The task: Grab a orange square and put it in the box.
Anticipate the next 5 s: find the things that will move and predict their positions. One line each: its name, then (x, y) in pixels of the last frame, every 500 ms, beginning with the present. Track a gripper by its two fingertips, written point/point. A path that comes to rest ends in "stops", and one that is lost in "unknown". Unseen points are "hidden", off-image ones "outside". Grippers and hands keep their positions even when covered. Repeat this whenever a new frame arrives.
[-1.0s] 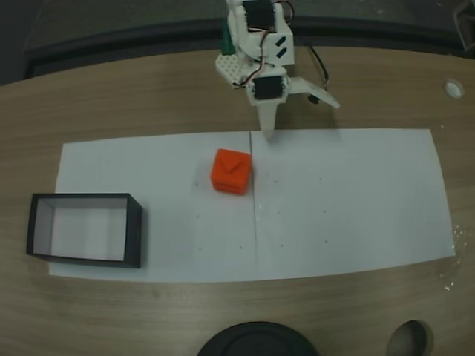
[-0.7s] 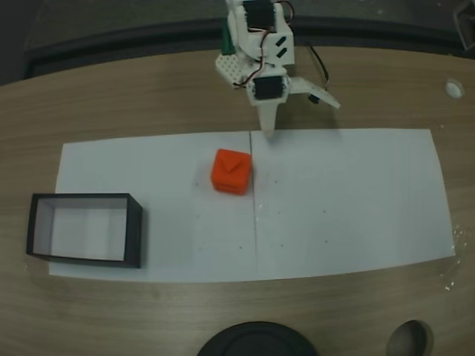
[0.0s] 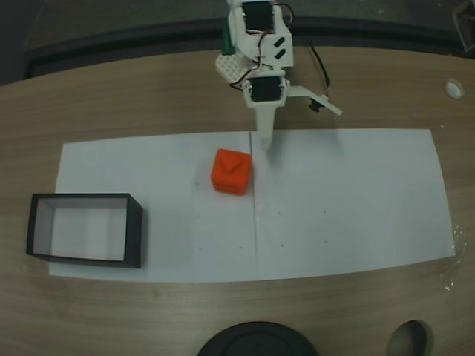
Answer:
orange cube: (232, 171) (232, 171) (232, 171) (232, 171) (233, 171) (240, 169) (195, 168) (100, 179) (69, 198) (81, 214) (82, 219)
gripper: (274, 155)/(274, 155) (223, 144)/(226, 142) (215, 171)/(223, 140) (218, 184)/(227, 144) (220, 189)/(229, 154) (234, 193)/(240, 158) (219, 195)/(224, 174) (42, 185)/(63, 175) (34, 211)/(53, 201) (50, 226)/(68, 215) (57, 228)/(81, 212)

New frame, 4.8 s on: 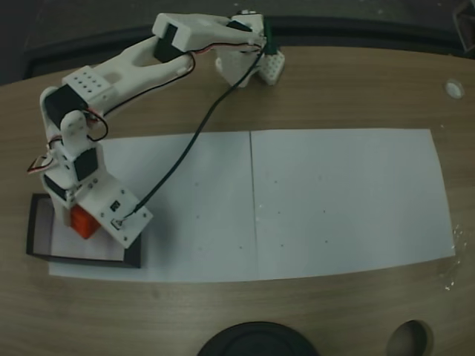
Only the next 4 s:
orange cube: (85, 217) (79, 222) stops
gripper: (57, 229)/(74, 217) (57, 228)/(81, 212) (83, 235)/(83, 235) (237, 182)/(237, 182) (283, 59)/(283, 59) (265, 44)/(265, 44) (264, 59)/(264, 59) (264, 131)/(264, 131) (261, 154)/(261, 154)

